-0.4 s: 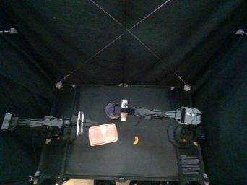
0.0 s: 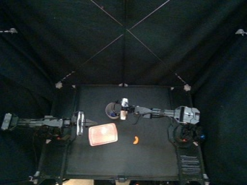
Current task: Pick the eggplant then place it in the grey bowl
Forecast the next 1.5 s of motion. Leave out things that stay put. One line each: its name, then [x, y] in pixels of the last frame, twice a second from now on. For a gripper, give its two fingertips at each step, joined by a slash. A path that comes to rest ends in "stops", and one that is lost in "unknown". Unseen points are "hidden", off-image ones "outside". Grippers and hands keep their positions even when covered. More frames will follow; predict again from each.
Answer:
right gripper: [113, 104]/[112, 115] [123, 103]/[122, 113] [140, 111]/[139, 122] [149, 116]/[149, 127]

